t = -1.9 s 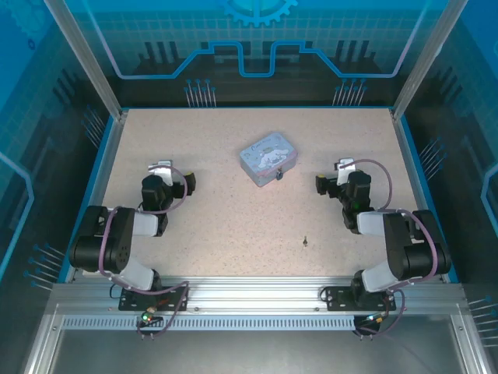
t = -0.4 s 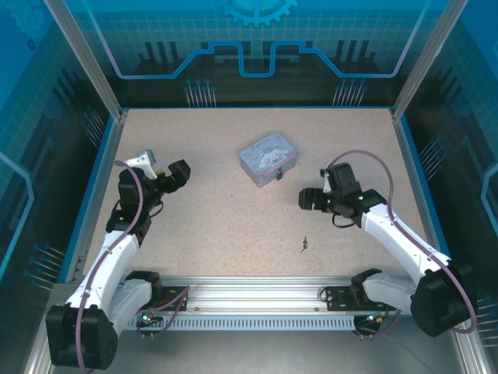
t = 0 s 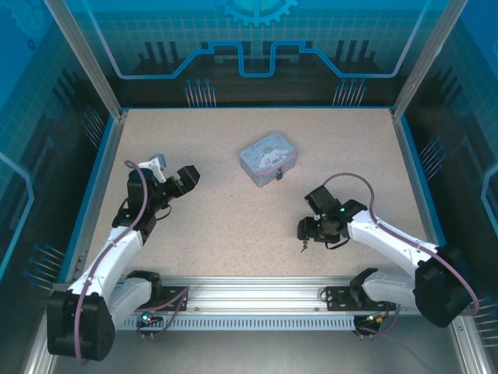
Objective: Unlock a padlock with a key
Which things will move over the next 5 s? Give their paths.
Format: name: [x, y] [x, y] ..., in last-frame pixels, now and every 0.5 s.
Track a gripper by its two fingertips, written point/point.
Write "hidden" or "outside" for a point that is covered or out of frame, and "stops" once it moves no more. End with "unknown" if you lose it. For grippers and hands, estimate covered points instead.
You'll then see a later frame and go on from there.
small keys on a ring: [304, 244] [304, 244] [304, 244] [303, 243] [294, 238] [282, 224] [270, 206] [260, 191] [259, 190] [261, 184] [263, 180]
robot's left gripper: [173, 177]/[193, 167] [174, 176]/[194, 166] [174, 175]/[193, 166] [173, 176]/[193, 166] [174, 173]/[194, 164] [188, 170]/[204, 165] [238, 170]/[245, 171] [255, 176]/[260, 177] [261, 179]/[262, 179] [261, 177]/[261, 177] [266, 166]/[266, 166]
robot's right gripper: [305, 232]/[322, 235] [305, 241]/[315, 242] [303, 241]/[310, 241] [305, 241]/[306, 241] [297, 232]/[297, 232] [286, 217]/[286, 217] [272, 189]/[272, 189] [264, 186]/[264, 186] [263, 186]/[263, 186] [270, 185]/[279, 181] [267, 182]/[270, 176]

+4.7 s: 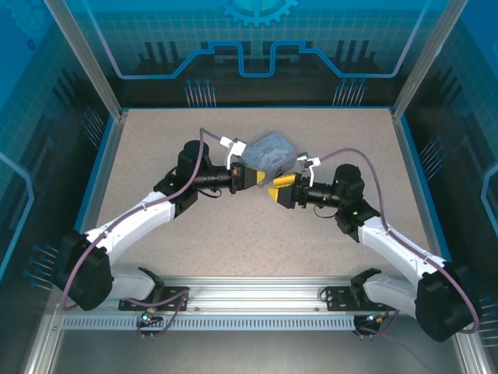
light blue tin box: [268, 159] [268, 159] [268, 159] [268, 159] [268, 159] [268, 159] [268, 159] [268, 159] [268, 159] [264, 171] [257, 185]
small blue padlock: [279, 175] hidden hidden hidden hidden hidden [279, 175] [279, 175] [279, 175] [274, 186] [266, 202]
small keys on a ring: [263, 180] [263, 179] [263, 179] [263, 179] [264, 179] [265, 179] [289, 185] [311, 196] [312, 198] [307, 202] [301, 205]
robot's left gripper: [263, 170]/[264, 170] [266, 166]/[266, 166] [267, 166]/[267, 166] [267, 165]/[267, 166] [267, 166]/[268, 166] [260, 159]/[266, 165] [236, 138]/[255, 142] [258, 140]/[276, 148] [266, 146]/[278, 153] [259, 159]/[270, 167] [253, 171]/[263, 180]
robot's right gripper: [270, 185]/[275, 179] [264, 182]/[266, 177] [263, 178]/[265, 175] [264, 176]/[265, 174] [265, 174]/[265, 173] [268, 174]/[268, 174] [292, 185]/[292, 185] [314, 196]/[314, 196] [315, 199]/[315, 199] [312, 200]/[312, 200] [304, 205]/[304, 205]

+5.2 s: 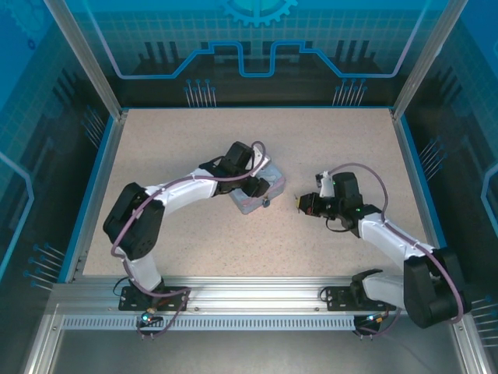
light blue tin box: [257, 185] [257, 185] [247, 187] [244, 188] [244, 188] [244, 188] [243, 187] stops
small blue padlock: [266, 202] [266, 202] [254, 206] [250, 208] hidden hidden hidden hidden hidden hidden hidden
small keys on a ring: [297, 203] [290, 173] [279, 181] [275, 177] [265, 177] [256, 180] stops
robot's left gripper: [251, 170]/[264, 182] [232, 177]/[249, 184] [228, 197]/[245, 200] [230, 205]/[247, 204] [236, 215]/[252, 210] [236, 210]/[253, 205] [239, 210]/[257, 207] [239, 206]/[259, 205] [241, 204]/[263, 203] [245, 201]/[265, 200] [248, 201]/[266, 199]
robot's right gripper: [300, 201]/[300, 201] [294, 174]/[294, 174] [278, 176]/[278, 176] [281, 177]/[281, 177] [265, 177]/[265, 177] [257, 178]/[257, 178] stops

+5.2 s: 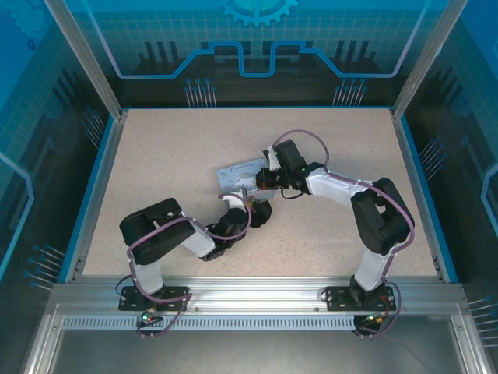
small keys on a ring: [254, 178] [254, 178] [254, 178] [261, 181] [272, 184] [272, 190] [269, 198] [266, 205] [266, 204] stops
robot's left gripper: [249, 200]/[266, 198] [250, 201]/[266, 198] [252, 200]/[261, 198] [255, 200]/[256, 199] [250, 193]/[251, 193] stops
robot's right gripper: [259, 179]/[259, 179] [259, 179]/[259, 179] [259, 180]/[259, 180] [259, 180]/[259, 180] [274, 181]/[274, 181] [275, 207]/[275, 207] [268, 203]/[268, 203] [269, 205]/[269, 205] [269, 203]/[269, 203] stops

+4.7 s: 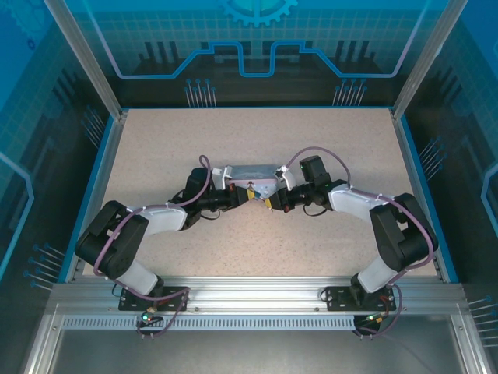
light blue tin box: [251, 184] [250, 181] [248, 179] [248, 177] [248, 176] [247, 177] [244, 176] stops
small keys on a ring: [266, 203] [265, 200] [263, 197] [262, 194] [263, 194] [262, 195] [260, 194] [260, 193] [259, 196] [258, 201] [256, 206]
robot's right gripper: [268, 201]/[268, 201] [266, 198]/[266, 198] [265, 194]/[265, 194] [263, 192]/[263, 192] [264, 192]/[264, 192] [263, 193]/[263, 193] [261, 192]/[261, 192] [261, 191]/[261, 191] [260, 195]/[260, 195] [260, 200]/[260, 200] [257, 205]/[257, 205]

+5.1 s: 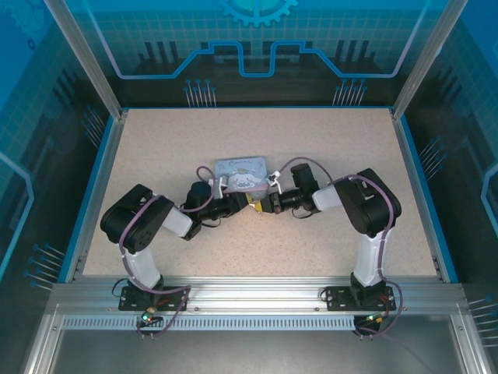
small keys on a ring: [255, 206] [257, 209] [258, 206] [256, 198] [253, 188] [251, 178] stops
robot's left gripper: [246, 198]/[251, 195] [239, 201]/[246, 197] [240, 200]/[248, 196] [229, 199]/[241, 194] [230, 201]/[242, 196] [234, 197]/[246, 192] [236, 196]/[250, 193] [240, 194]/[253, 192] [244, 194]/[255, 190] stops
robot's right gripper: [257, 206]/[257, 206] [259, 207]/[259, 207] [260, 207]/[260, 207] [258, 191]/[258, 191] [253, 178]/[253, 178] stops

